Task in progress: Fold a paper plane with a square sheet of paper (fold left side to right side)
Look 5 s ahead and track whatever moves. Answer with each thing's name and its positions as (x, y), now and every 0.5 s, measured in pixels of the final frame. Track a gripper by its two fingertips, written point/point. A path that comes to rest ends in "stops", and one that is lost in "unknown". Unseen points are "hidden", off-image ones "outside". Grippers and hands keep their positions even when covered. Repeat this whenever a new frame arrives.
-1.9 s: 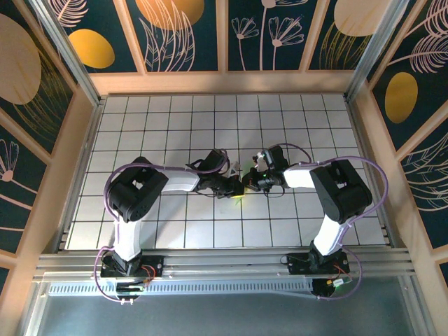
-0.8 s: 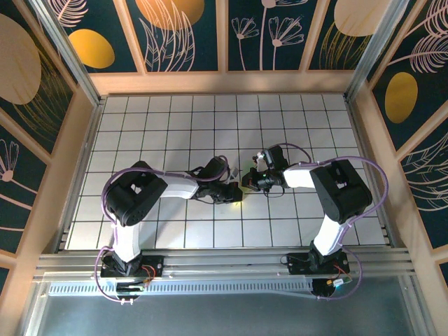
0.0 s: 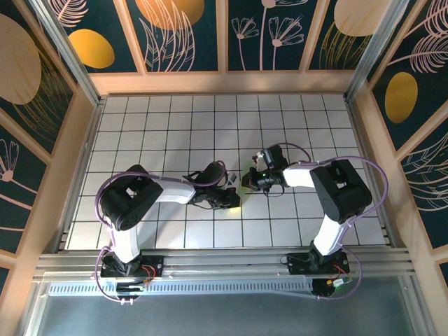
green paper plane: (249, 176) (249, 176) (249, 176) (249, 176) (250, 176) (251, 176) (251, 177) (251, 171) (254, 160) (246, 158) (237, 163)
robot's left gripper: (239, 206)/(239, 206) (228, 185)/(228, 185) (204, 161)/(211, 159) (186, 162)/(198, 158) (185, 163)/(197, 159) (186, 165)/(198, 162) (186, 166)/(198, 163) (184, 163)/(196, 159) (175, 165)/(189, 158) (179, 163)/(190, 155) (183, 164)/(193, 156)
robot's right gripper: (242, 186)/(242, 186) (241, 172)/(244, 173) (242, 167)/(256, 172) (241, 169)/(252, 172) (244, 174)/(253, 176) (244, 174)/(254, 177) (250, 176)/(253, 176) (253, 170)/(253, 170) (257, 157)/(257, 157) (257, 157)/(257, 157) (236, 167)/(236, 167)

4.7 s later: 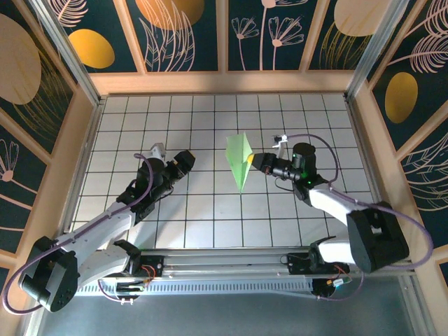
green paper plane: (239, 160) (235, 165) (230, 171) (226, 175) stops
robot's left gripper: (182, 162)/(191, 154) (183, 165)/(193, 157) (182, 167)/(192, 160) (190, 171)/(200, 164) (207, 171)/(214, 167) (214, 171)/(218, 169) (218, 168)/(218, 168) stops
robot's right gripper: (248, 159)/(248, 159) (227, 170)/(227, 170) (228, 173)/(228, 173) (231, 173)/(231, 173) (231, 173)/(231, 173) (232, 174)/(232, 174) (233, 170)/(240, 172) (224, 180)/(235, 181) (218, 179)/(230, 180) (223, 180)/(232, 180) (227, 180)/(231, 181)

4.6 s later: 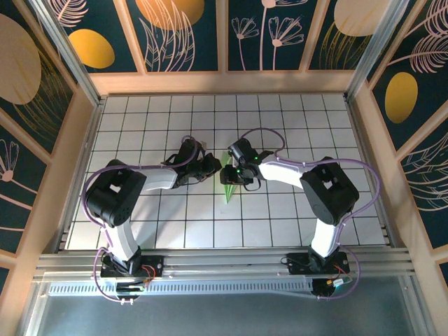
green paper plane: (228, 176) (228, 176) (229, 176) (229, 171) (230, 156) (230, 142) stops
robot's left gripper: (220, 166)/(220, 166) (220, 167)/(220, 167) (220, 171)/(220, 171) (207, 161)/(213, 156) (170, 161)/(185, 155) (152, 169)/(170, 161) (153, 171)/(172, 163) (151, 170)/(172, 161) (152, 165)/(173, 157) stops
robot's right gripper: (224, 180)/(233, 181) (227, 181)/(231, 181) (226, 186)/(230, 186) (230, 182)/(230, 182) (235, 147)/(235, 147) (230, 145)/(231, 145) (229, 148)/(232, 148) (226, 148)/(233, 148) (227, 149)/(235, 149) stops

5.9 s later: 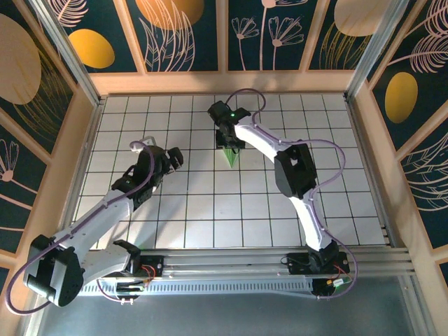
robot's left gripper: (152, 162)/(174, 152) (133, 160)/(153, 146) (121, 163)/(143, 151) (116, 163)/(139, 152) (112, 164)/(136, 152) (111, 164)/(136, 153) (114, 162)/(139, 153) (123, 160)/(149, 157) (126, 155)/(152, 154) (125, 155)/(152, 154) (119, 153)/(144, 149)
robot's right gripper: (223, 146)/(237, 145) (249, 136)/(272, 137) (291, 151)/(315, 156) (300, 153)/(324, 158) (293, 152)/(317, 152) (298, 154)/(322, 155) (303, 149)/(326, 152) stops

